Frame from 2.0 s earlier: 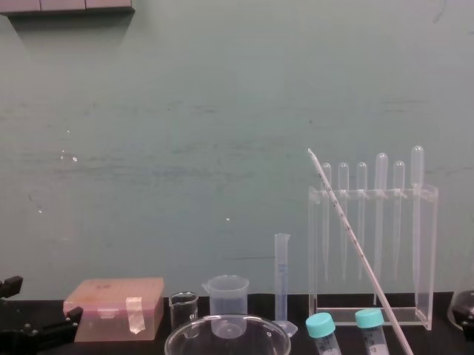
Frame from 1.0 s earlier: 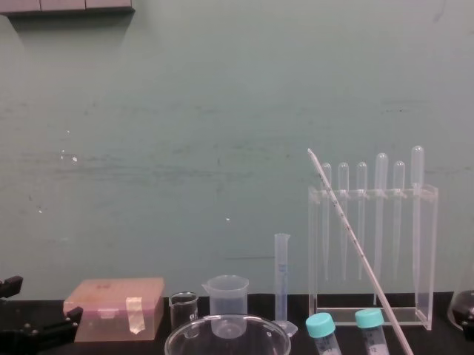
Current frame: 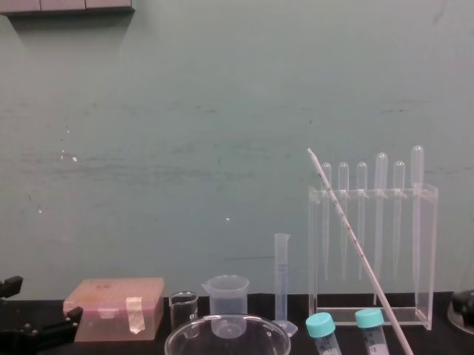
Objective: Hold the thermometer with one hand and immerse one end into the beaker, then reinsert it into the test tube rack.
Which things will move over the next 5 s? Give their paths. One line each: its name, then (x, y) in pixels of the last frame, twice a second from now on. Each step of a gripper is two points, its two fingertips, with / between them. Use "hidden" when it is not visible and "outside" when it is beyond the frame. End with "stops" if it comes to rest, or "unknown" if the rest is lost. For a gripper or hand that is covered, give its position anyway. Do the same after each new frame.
glass thermometer: (376, 284) (376, 284) (376, 284) (376, 284) (376, 284) (376, 284) (376, 284) (378, 283) (385, 253) (403, 222) (409, 181)
right black gripper: (465, 314)/(454, 302) (401, 201)/(422, 200) (323, 217)/(351, 213) (298, 221)/(331, 216) (301, 223)/(333, 218) (302, 224)/(334, 219) (311, 221)/(327, 219) (318, 218)/(327, 217) (335, 181)/(340, 181) (364, 143)/(369, 145) (376, 93)/(381, 96)

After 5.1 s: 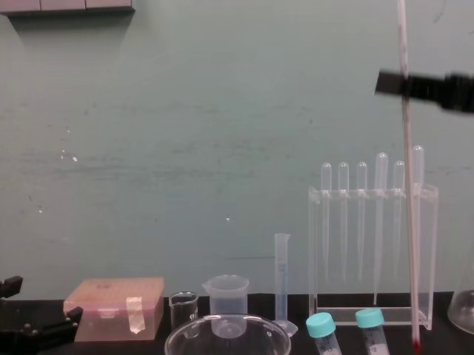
glass thermometer: (410, 172) (378, 53) (249, 97) (216, 179) (228, 234) (229, 243) (227, 243) (225, 244) (220, 246) stops
right black gripper: (378, 81)/(383, 85) (347, 0)/(352, 0) (216, 0)/(222, 0) (178, 85)/(184, 88) (188, 151)/(194, 154) (191, 164)/(197, 166) (190, 163)/(196, 165) (188, 165)/(194, 167) (183, 168)/(189, 168) stops

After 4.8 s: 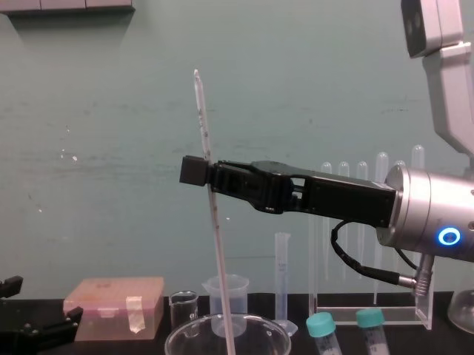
glass thermometer: (219, 247) (217, 246) (217, 246) (219, 249) (218, 251) (216, 254) (219, 202) (250, 144) (336, 72) (407, 127) (417, 182)
right black gripper: (181, 170)/(187, 170) (179, 169)/(185, 169) (179, 170)/(185, 170) (180, 174)/(186, 174) (179, 178)/(185, 178) (177, 181)/(183, 181) (181, 125)/(187, 127) (215, 69)/(221, 71) (305, 15)/(311, 15) (376, 42)/(382, 45) (386, 95)/(392, 98)

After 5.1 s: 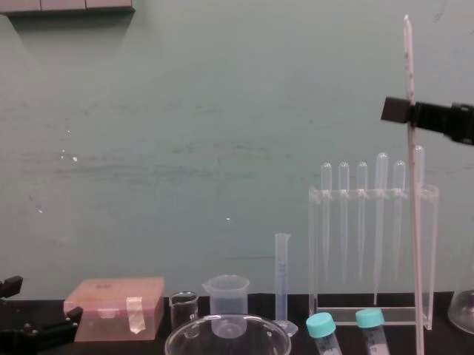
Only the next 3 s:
glass thermometer: (414, 192) (406, 230) (402, 257) (403, 263) (391, 272) (374, 285) (374, 285)
right black gripper: (384, 109)/(389, 111) (372, 158)/(377, 160) (364, 189)/(370, 189) (360, 196)/(366, 195) (355, 197)/(368, 194) (374, 220)/(387, 213) (438, 275)/(434, 266)

